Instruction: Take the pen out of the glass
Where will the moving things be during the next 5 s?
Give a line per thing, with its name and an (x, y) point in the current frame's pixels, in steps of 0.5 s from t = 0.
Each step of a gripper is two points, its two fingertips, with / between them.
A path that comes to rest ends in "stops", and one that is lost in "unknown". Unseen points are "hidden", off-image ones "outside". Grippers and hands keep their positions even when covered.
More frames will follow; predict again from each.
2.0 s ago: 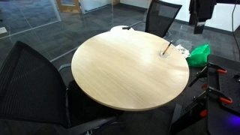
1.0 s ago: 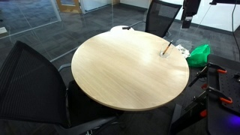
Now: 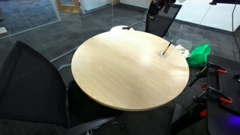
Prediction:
gripper: (164, 13)/(152, 21) (162, 14)/(147, 20) (161, 15)/(147, 21) (171, 14)/(155, 19) (177, 16)/(160, 18) (174, 29)/(161, 26) (175, 33)/(163, 29) (174, 34)/(163, 30) (173, 38)/(163, 34) (175, 38)/(165, 34) (175, 39)/(165, 35)

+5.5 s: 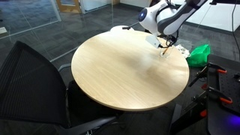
orange and black pen: (167, 48) (167, 48) (167, 48) (167, 48) (168, 48) (167, 47) (168, 40) (168, 34) (166, 31) (158, 31) (150, 34)
gripper: (175, 42)/(166, 37) (175, 42)/(169, 38) (175, 43)/(170, 40) (176, 43)/(172, 41) (175, 42)/(174, 41) (175, 42)/(174, 41) (180, 35)/(179, 35) (182, 25)/(181, 24) (169, 20)/(168, 20) (160, 21)/(159, 20) (155, 25)/(154, 24)

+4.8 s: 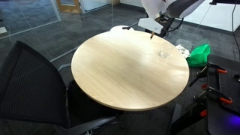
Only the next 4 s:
orange and black pen: (154, 31) (145, 37) (142, 42) (141, 47) (140, 54) (139, 60) (139, 64) (140, 63) (141, 63)
gripper: (160, 21)/(159, 21) (148, 28)/(146, 27) (142, 32)/(141, 32) (138, 37)/(137, 38) (136, 46)/(135, 46) (134, 52)/(133, 53) (135, 53)/(130, 56) (136, 45)/(126, 50) (137, 42)/(126, 47)

